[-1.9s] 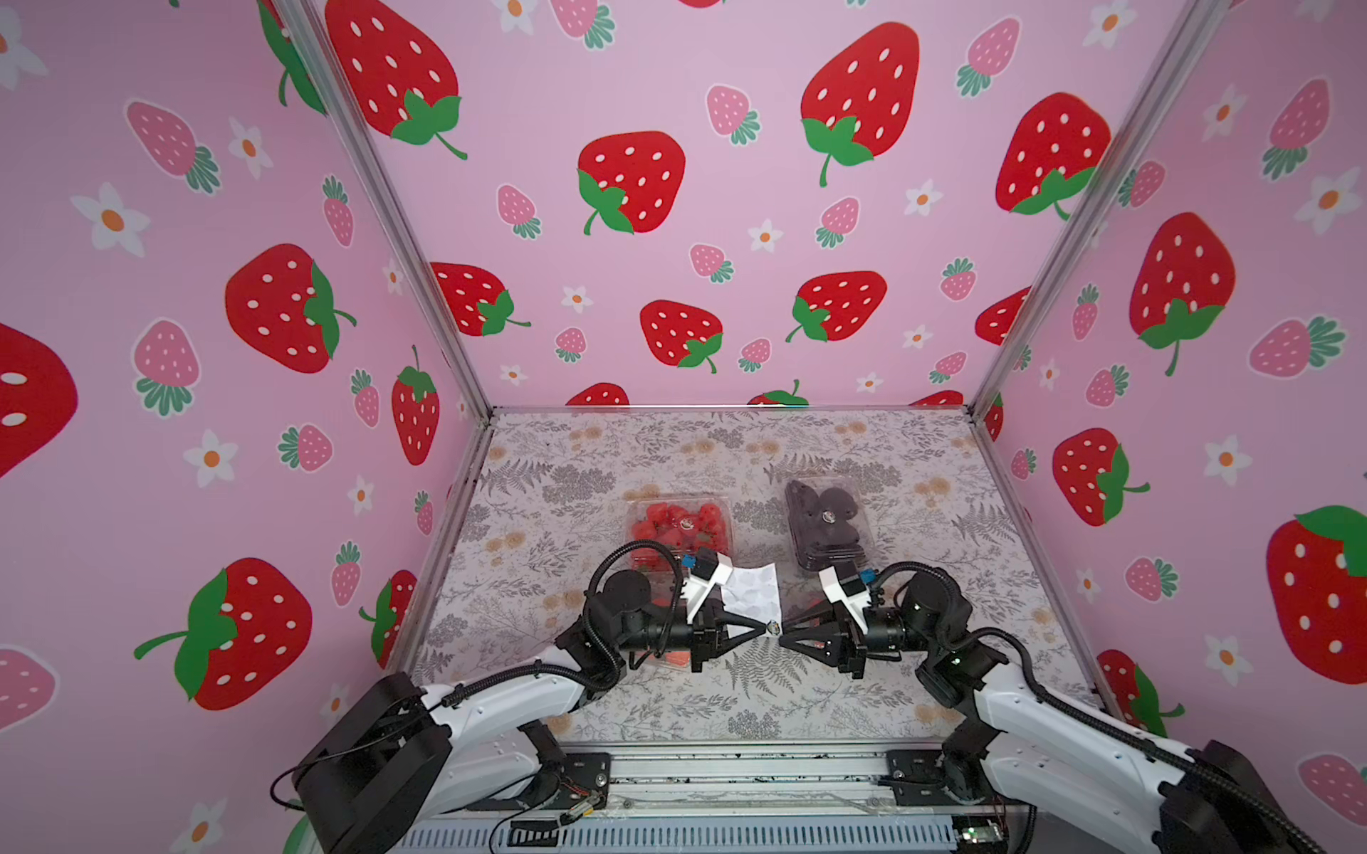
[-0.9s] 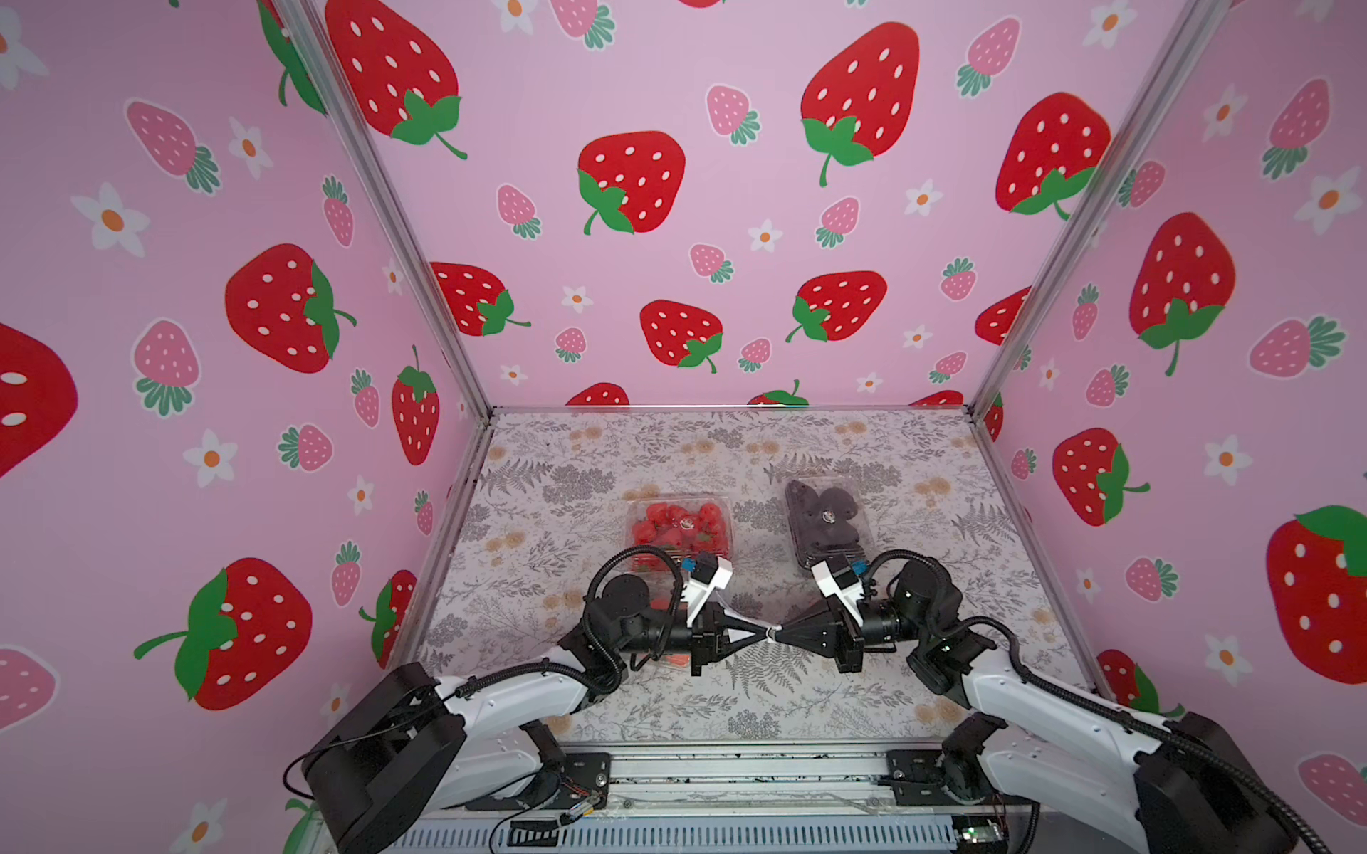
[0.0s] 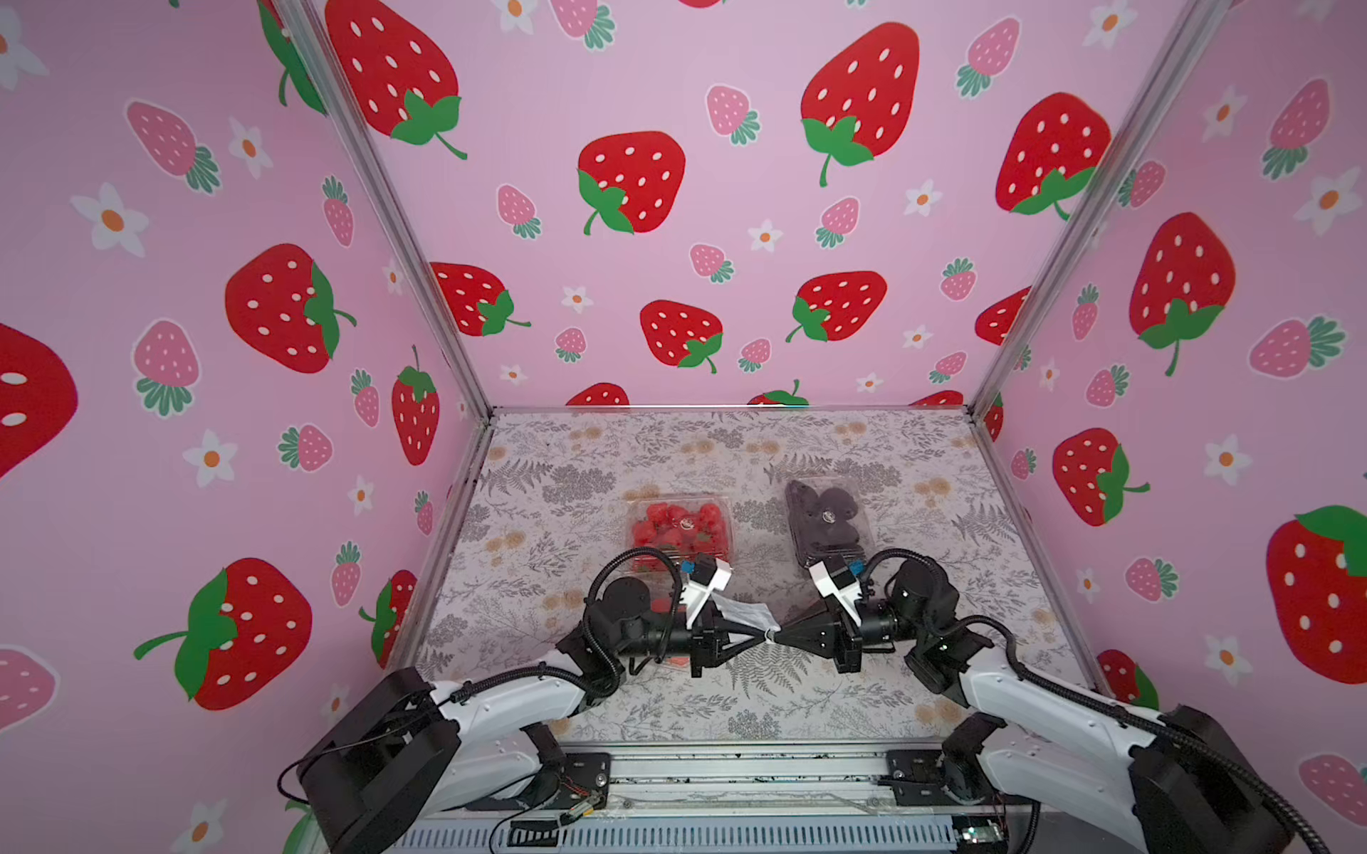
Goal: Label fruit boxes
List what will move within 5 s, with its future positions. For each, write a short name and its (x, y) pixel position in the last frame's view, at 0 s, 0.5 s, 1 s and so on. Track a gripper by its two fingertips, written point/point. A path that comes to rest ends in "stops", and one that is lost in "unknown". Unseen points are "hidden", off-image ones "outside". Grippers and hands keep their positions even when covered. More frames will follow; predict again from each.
white sticker sheet: (745, 617) (745, 617) (747, 611) (745, 609) (742, 599) (739, 589) stops
robot's left gripper: (762, 629)/(764, 637) (766, 629)/(770, 642) (768, 626)/(775, 647) (758, 627)/(760, 633) (748, 615)/(749, 616) (751, 600)/(752, 601) stops
robot's right gripper: (774, 638)/(774, 637) (774, 638)/(774, 637) (773, 637)/(773, 636) (773, 634)/(773, 633) (778, 602)/(786, 585) (758, 605)/(774, 588) (760, 601)/(768, 593) (761, 598)/(762, 597) (783, 595)/(784, 595) (760, 615)/(771, 602) (761, 601)/(762, 600)

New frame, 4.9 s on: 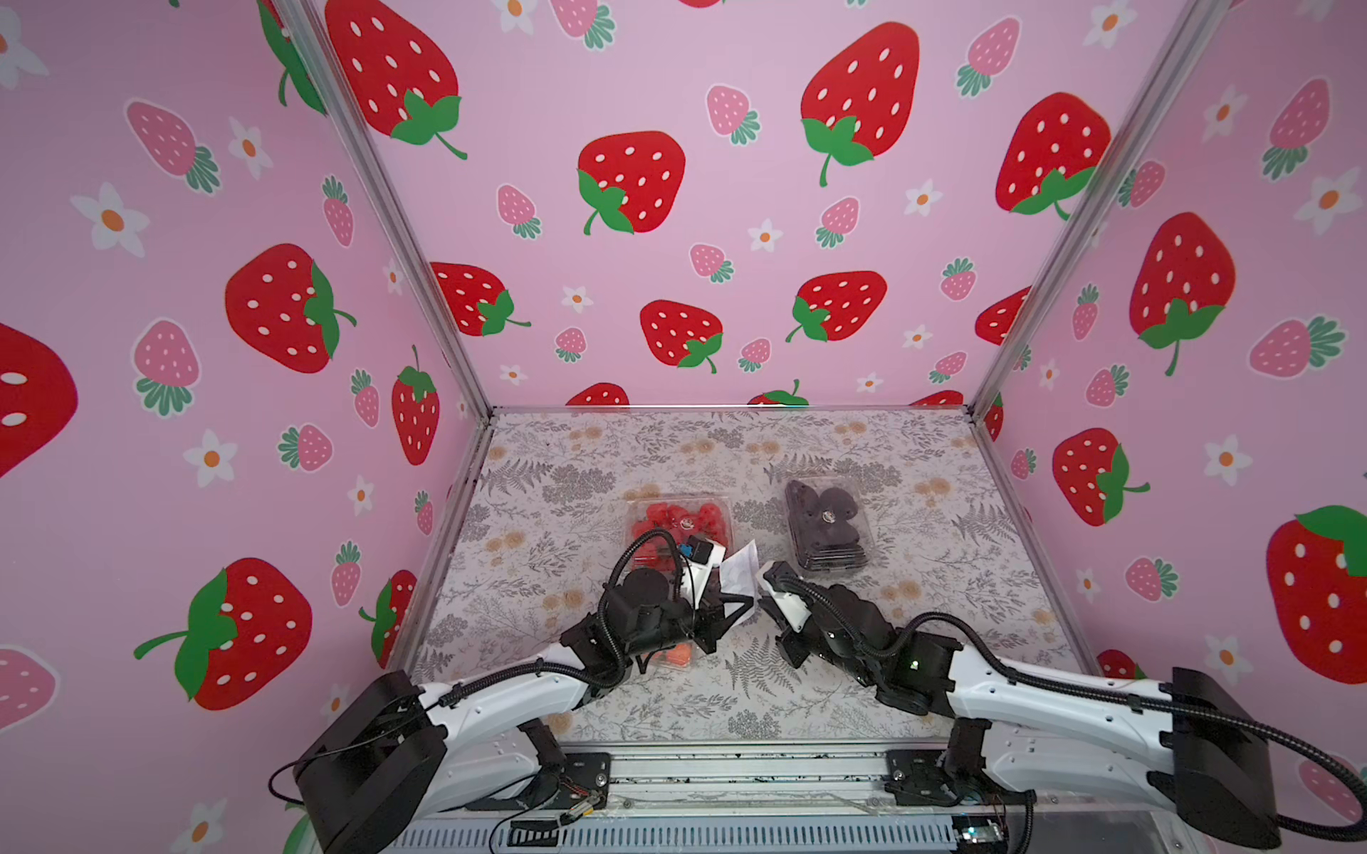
white sticker sheet: (737, 579) (742, 582) (754, 587) (769, 616) (777, 635) (774, 636) (773, 636) (771, 636) stops
robot's left gripper: (751, 601)/(752, 602) (748, 599)/(749, 600) (764, 607)/(765, 608) (759, 631)/(773, 636) (749, 605)/(780, 617) (762, 613)/(789, 627) (765, 614)/(793, 628) (772, 627)/(791, 637) (789, 621)/(801, 627) stops
robot's right gripper: (760, 602)/(761, 601) (775, 596)/(777, 595) (794, 600)/(795, 599) (837, 610)/(838, 610) (854, 612)/(855, 611) (849, 620)/(851, 620) (838, 617)/(846, 615) (821, 624)/(854, 617) (812, 623)/(850, 622) (805, 623)/(841, 623) (802, 619)/(840, 619)

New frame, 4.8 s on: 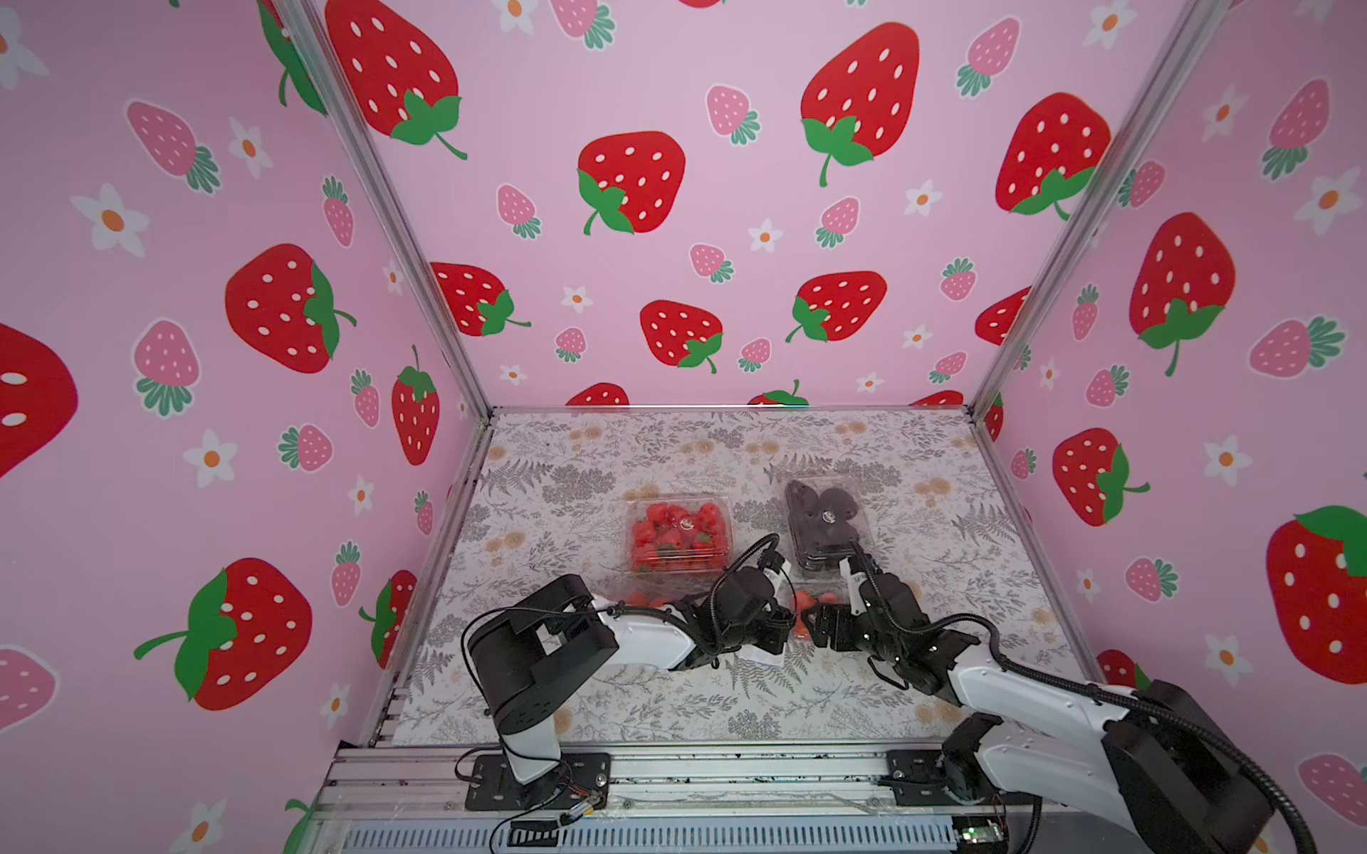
robot's left gripper: (792, 620)/(797, 623) (790, 616)/(799, 620) (801, 613)/(805, 615) (811, 617)/(813, 617) (816, 619)/(818, 620) (823, 615)/(824, 615) (827, 621)/(828, 621) (822, 627)/(823, 627) (821, 630)/(824, 632) (819, 635)/(821, 636) (748, 520)/(804, 542)
robot's right gripper: (802, 617)/(839, 618) (812, 630)/(854, 628) (835, 619)/(852, 617) (810, 620)/(812, 619) (818, 617)/(819, 616) (832, 615)/(833, 615) (839, 616)/(840, 616) (839, 611)/(842, 611) (831, 614)/(832, 613) (830, 612)/(834, 612) (832, 510)/(886, 509)

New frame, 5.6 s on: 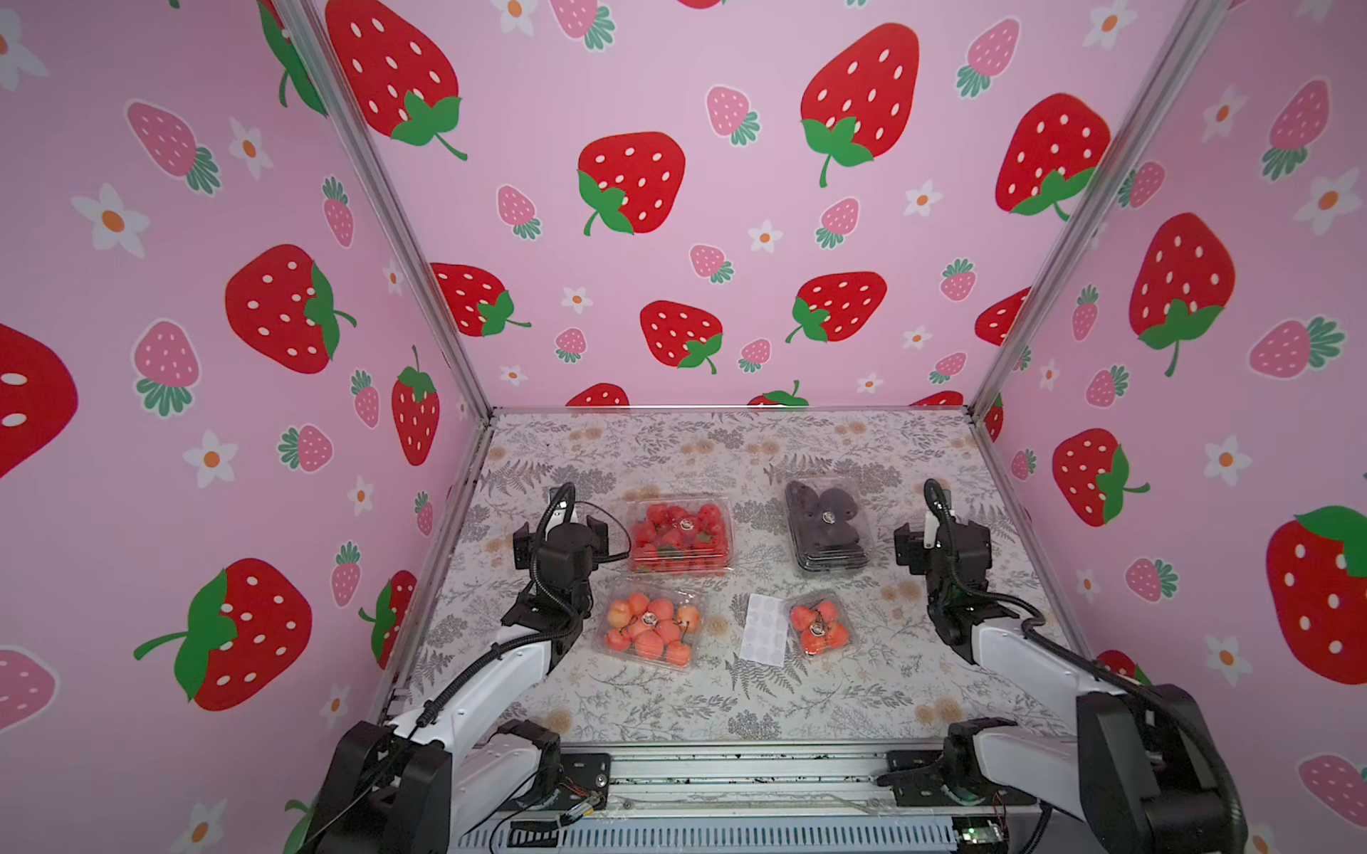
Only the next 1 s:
robot's left gripper: (530, 524)/(588, 519) (511, 547)/(563, 532) (535, 532)/(585, 524)

